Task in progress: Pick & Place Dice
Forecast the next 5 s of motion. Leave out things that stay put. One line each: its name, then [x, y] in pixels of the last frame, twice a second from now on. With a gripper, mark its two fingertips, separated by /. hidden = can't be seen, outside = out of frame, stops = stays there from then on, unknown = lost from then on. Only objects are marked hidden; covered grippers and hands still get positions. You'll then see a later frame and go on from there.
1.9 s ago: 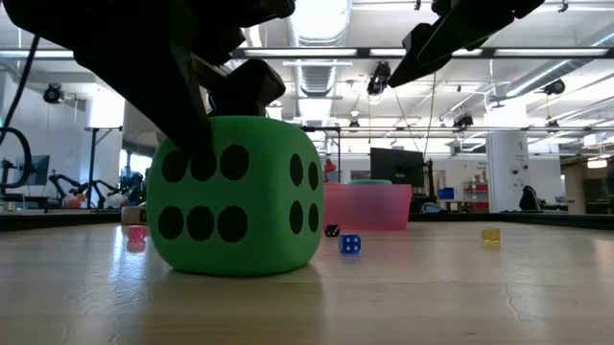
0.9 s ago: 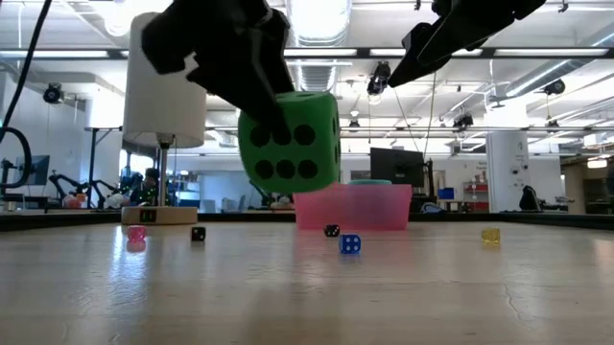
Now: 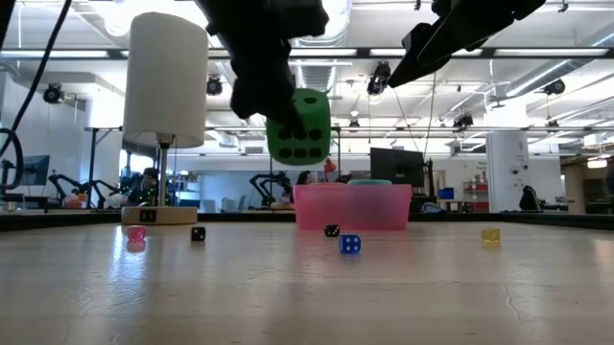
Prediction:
large green die: [298, 127] [295, 138] [316, 137] [321, 153] [322, 161] [320, 165] [324, 173] [323, 180] [323, 180] [326, 196] [327, 203]
robot's left gripper: [297, 100]/[300, 127] [293, 114]/[297, 139] [311, 116]/[317, 138] [319, 135]/[322, 151] [319, 145]/[322, 160] [320, 150]/[322, 164] [323, 159]/[326, 175] [323, 164]/[325, 183] stops
robot's right gripper: [423, 61]/[393, 84] [418, 67]/[392, 85] [414, 62]/[396, 71] [420, 35]/[402, 48] [420, 36]/[402, 49] [418, 31]/[400, 46] stops

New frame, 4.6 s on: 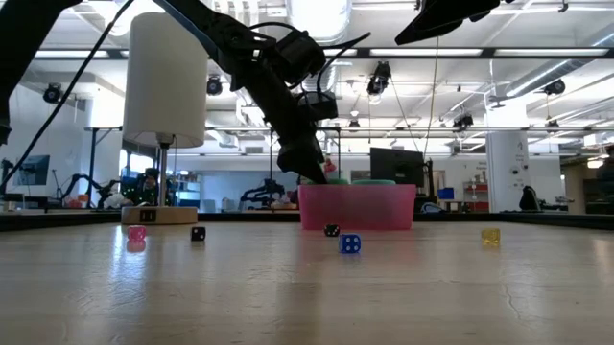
robot's left gripper: [323, 162]/[325, 183] [323, 162]/[325, 183] [323, 155]/[325, 175] [322, 143]/[325, 162] [322, 114]/[321, 131] [325, 104]/[315, 117] [312, 98]/[305, 100] [274, 70]/[266, 66] [262, 52]/[254, 49] stops
robot's right gripper: [416, 30]/[398, 43] [416, 30]/[398, 43] [416, 30]/[398, 43] [416, 30]/[398, 43] [417, 31]/[398, 43] [417, 31]/[398, 43] [417, 29]/[399, 43] [423, 23]/[400, 42] [428, 15]/[402, 41] [431, 13]/[403, 42] [467, 97]/[429, 112]

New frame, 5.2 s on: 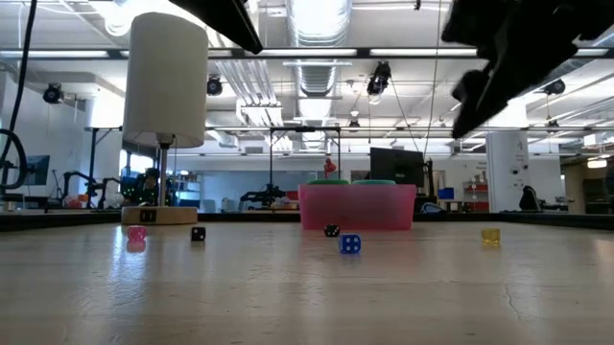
small yellow die: [490, 236] [490, 236] [490, 236] [490, 236] [488, 232] [484, 222] [448, 205] [412, 187] [384, 173] stops
robot's right gripper: [481, 113]/[456, 134] [485, 182]/[483, 191] [485, 221]/[488, 221] [490, 234]/[491, 231] [489, 238]/[490, 236] [481, 222]/[481, 222] [424, 140]/[426, 140] [387, 150]/[389, 149] [381, 173]/[383, 173] stops

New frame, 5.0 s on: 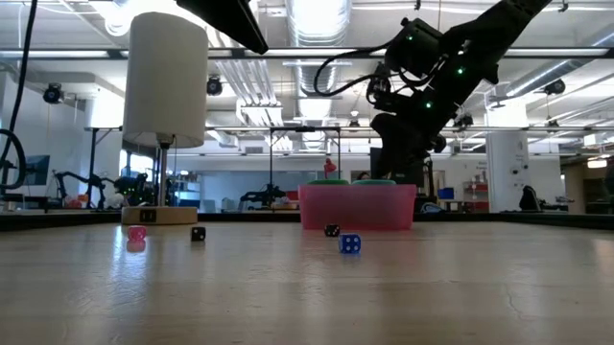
robot's right gripper: [378, 175]/[387, 174] [378, 169]/[388, 169] [378, 174]/[389, 173] [378, 170]/[389, 170] [385, 155]/[396, 155] [407, 142]/[417, 142] [426, 123]/[435, 125] [394, 144]/[400, 148] [379, 160]/[385, 165] [379, 160]/[384, 165] [384, 165]/[389, 170]

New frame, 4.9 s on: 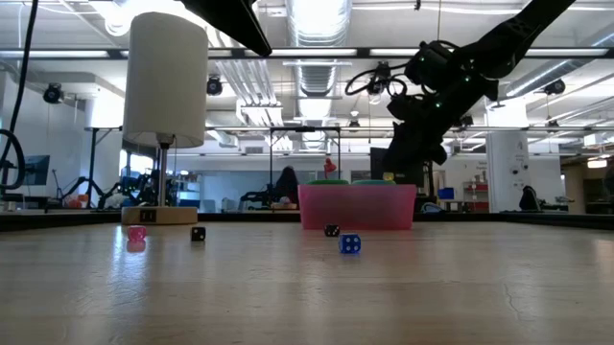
small black die: [198, 234] [198, 234] [198, 234] [198, 234] [198, 234] [198, 234] [198, 234] [198, 234] [201, 227] [221, 191] [240, 156]
robot's left gripper: [271, 54]/[267, 52] [270, 55]/[265, 54] [232, 112]/[230, 112] [209, 184]/[208, 183] [212, 185]/[211, 183] [204, 207]/[202, 208] [201, 219]/[201, 220] [208, 215]/[208, 215] [201, 247]/[201, 250] [199, 248]/[199, 249] [211, 200]/[211, 199]
robot's right gripper: [383, 165]/[389, 170] [383, 161]/[386, 167] [388, 111]/[388, 119] [389, 93]/[389, 98] [389, 94]/[389, 100] [391, 97]/[391, 102] stops

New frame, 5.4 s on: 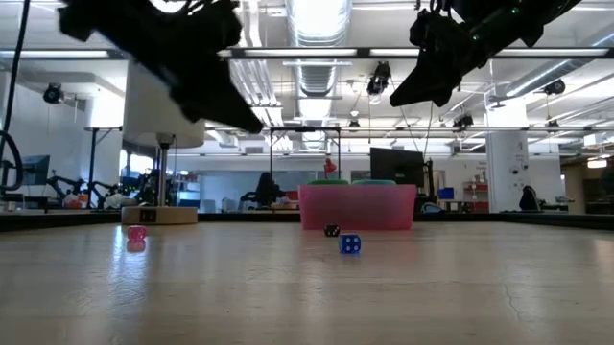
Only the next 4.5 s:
small black die: [255, 127] [305, 138] [320, 158] [323, 159] [325, 165] [324, 175] [322, 178] hidden hidden hidden
robot's left gripper: [262, 129]/[264, 127] [307, 145]/[310, 145] [320, 160]/[324, 161] [316, 160]/[328, 160] [319, 168]/[335, 169] [315, 176]/[330, 177] [315, 179]/[325, 183] [318, 175]/[325, 179] [316, 185]/[325, 188] [314, 154]/[322, 156]

